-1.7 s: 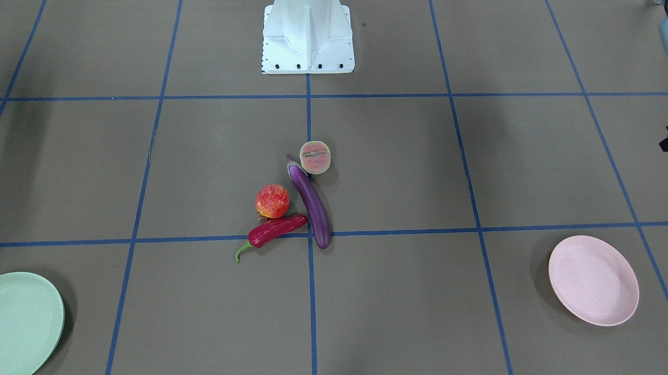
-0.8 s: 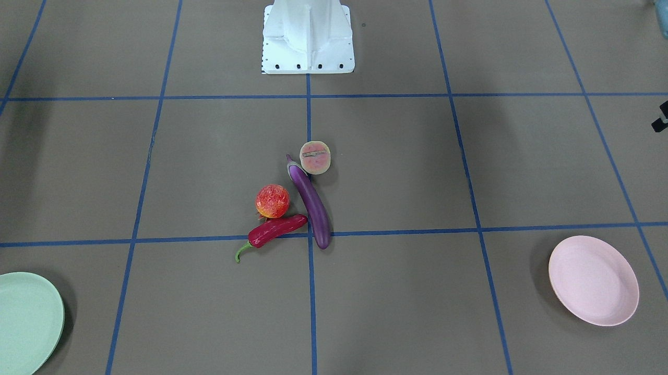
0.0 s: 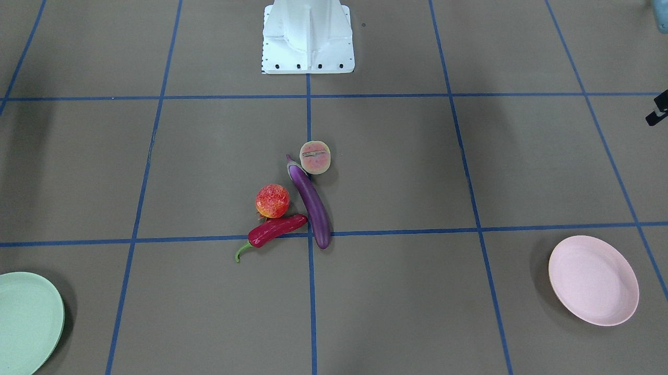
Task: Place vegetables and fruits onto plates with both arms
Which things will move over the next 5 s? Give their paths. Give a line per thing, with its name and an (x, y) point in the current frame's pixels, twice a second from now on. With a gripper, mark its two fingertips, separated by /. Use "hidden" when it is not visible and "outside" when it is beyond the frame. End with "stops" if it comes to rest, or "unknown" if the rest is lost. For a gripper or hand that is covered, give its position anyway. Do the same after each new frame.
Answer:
purple eggplant: (310, 203) (310, 203) (310, 203) (310, 203) (310, 203) (310, 203) (310, 203) (317, 209) (350, 236) (383, 263) (419, 272)
robot's left gripper: outside/(647, 123) (637, 132)/(604, 128) (529, 147)/(496, 146) (425, 162)/(389, 165) (368, 180)/(332, 183) (344, 195)/(308, 199) (335, 201)/(301, 205) (327, 201)/(300, 206) (324, 217)/(309, 220) (386, 259)/(370, 265) (462, 277)/(447, 283)
robot's right gripper: outside outside (60, 159)/(23, 168) (126, 167)/(90, 173) (166, 163)/(130, 169) (188, 160)/(152, 166) (195, 160)/(159, 166) (198, 160)/(162, 166) (214, 165)/(178, 170) (250, 187)/(213, 186) (282, 200)/(247, 193)

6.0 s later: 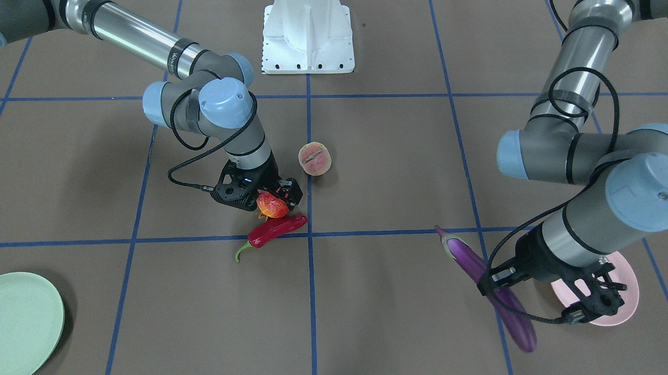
purple eggplant: (492, 290) (533, 291) (575, 292) (616, 293) stops
red pomegranate: (272, 201) (235, 221) (198, 241) (161, 261) (52, 300) hidden hidden hidden hidden hidden hidden
robot's left gripper: (497, 285)/(482, 291) (568, 289)/(553, 293) (606, 287)/(591, 292) (633, 289)/(611, 295) (626, 293)/(586, 306) (514, 265)/(481, 283) (421, 238)/(388, 255) (369, 223)/(335, 241) (305, 211)/(281, 241) (283, 215)/(274, 249) (280, 211)/(274, 244)
robot's right gripper: (292, 208)/(258, 199) (294, 206)/(265, 199) (277, 219)/(247, 213) (181, 265)/(149, 256) (68, 309)/(33, 297) outside outside outside (0, 336)/outside (4, 331)/outside (5, 326)/outside

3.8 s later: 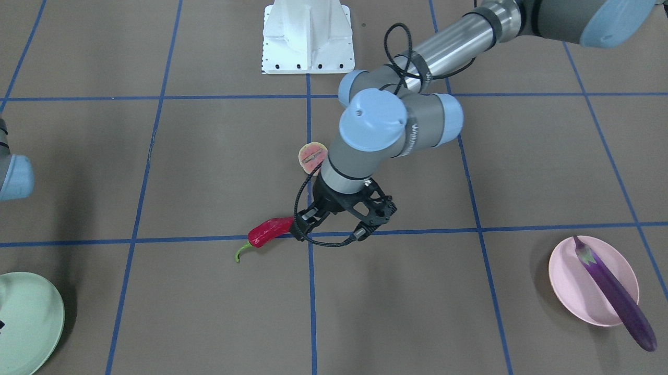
red chili pepper: (272, 231) (272, 231) (272, 231) (272, 231) (273, 236) (275, 245) (350, 269) (455, 300) (502, 298) (537, 290) (573, 282)
robot's left gripper: (329, 214)/(300, 238) (287, 212)/(273, 245) (281, 214)/(274, 247) (281, 212)/(276, 243) (281, 225)/(278, 241) (282, 237)/(280, 246) (326, 269)/(322, 280) (458, 302)/(452, 312) (571, 298)/(563, 304) (609, 284)/(599, 288) (621, 276)/(596, 290)
robot's right gripper: outside (4, 334)/outside (4, 327)/outside (5, 326)/outside (4, 324)/outside (4, 324)/outside (32, 318)/outside (131, 275)/(94, 266) (198, 228)/(165, 219) (270, 184)/(239, 173) (312, 167)/(281, 156)

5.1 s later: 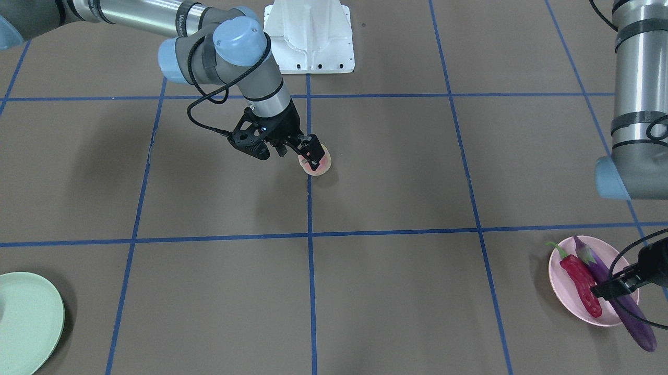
pink-yellow peach: (314, 158) (320, 161) (325, 162) (324, 161) (324, 161) (325, 163) (293, 178) (198, 219) (104, 261) (35, 292) (22, 302)
robot's left gripper: (623, 275)/(595, 291) (619, 274)/(589, 293) (611, 273)/(582, 293) (609, 273)/(580, 294) (607, 271)/(579, 292) (606, 270)/(579, 292) (605, 270)/(578, 292) (594, 268)/(566, 289) (589, 268)/(561, 288) stops
robot's right gripper: (315, 167)/(285, 155) (328, 166)/(301, 150) (335, 165)/(308, 148) (336, 165)/(310, 147) (338, 170)/(312, 151) (337, 174)/(313, 156) (337, 176)/(313, 159) (277, 219)/(252, 200) (146, 280)/(116, 260) (33, 305)/outside (18, 315)/outside

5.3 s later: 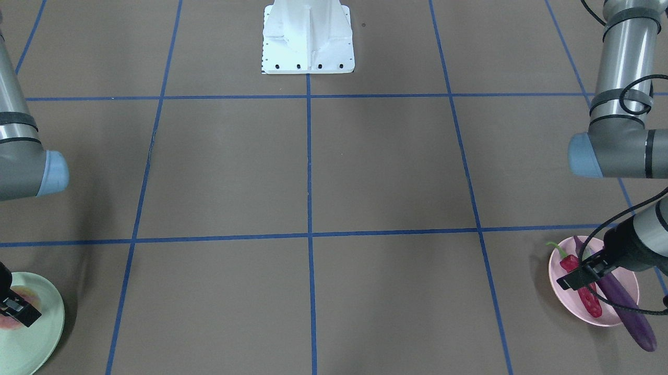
robot's left gripper: (590, 265)/(561, 285) (589, 264)/(561, 284) (594, 250)/(563, 264) (610, 216)/(574, 218) (648, 202)/(607, 196) outside/(667, 182) outside outside outside outside outside
robot's right gripper: (30, 320)/outside (37, 325)/(4, 305) (33, 314)/outside (6, 254)/outside outside outside outside outside outside stops

